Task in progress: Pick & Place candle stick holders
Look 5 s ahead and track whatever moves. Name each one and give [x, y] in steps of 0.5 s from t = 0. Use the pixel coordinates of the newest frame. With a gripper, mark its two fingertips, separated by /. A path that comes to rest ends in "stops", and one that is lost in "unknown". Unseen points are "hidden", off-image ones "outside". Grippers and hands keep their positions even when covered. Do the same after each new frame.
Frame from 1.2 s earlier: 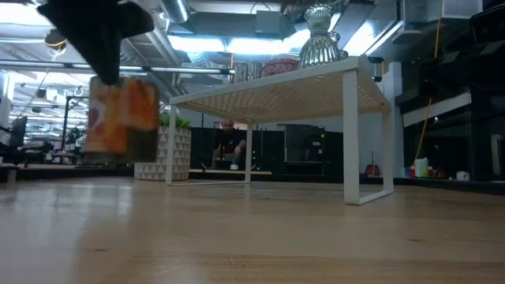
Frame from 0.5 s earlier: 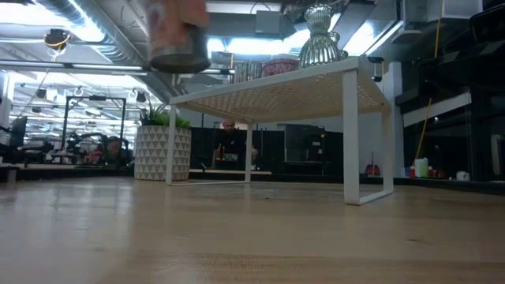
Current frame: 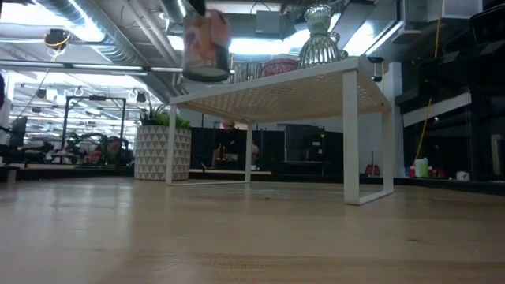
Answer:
orange printed cylindrical can: [207, 46] [219, 67] [223, 73] stops
robot's left gripper: [200, 12]/[200, 12] [217, 37]/[217, 37] [219, 47]/[219, 47] [207, 22]/[202, 17] outside [168, 52]/[169, 47] [161, 61]/[159, 56] [150, 86]/[148, 82] [140, 114]/[136, 110] stops
robot's right gripper: [437, 62]/[423, 66] [437, 62]/[423, 66] [437, 62]/[423, 66] [437, 62]/[423, 65] [437, 62]/[423, 66] [437, 62]/[423, 66] [437, 57]/[423, 62] [467, 24]/[448, 37] [467, 24]/[448, 37] [466, 22]/[447, 35] [412, 68]/[404, 72]

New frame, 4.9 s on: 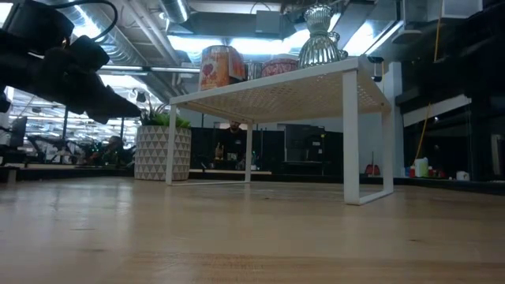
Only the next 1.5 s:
robot's right gripper: [424, 62]/[413, 67] [410, 69]/[402, 72] stops

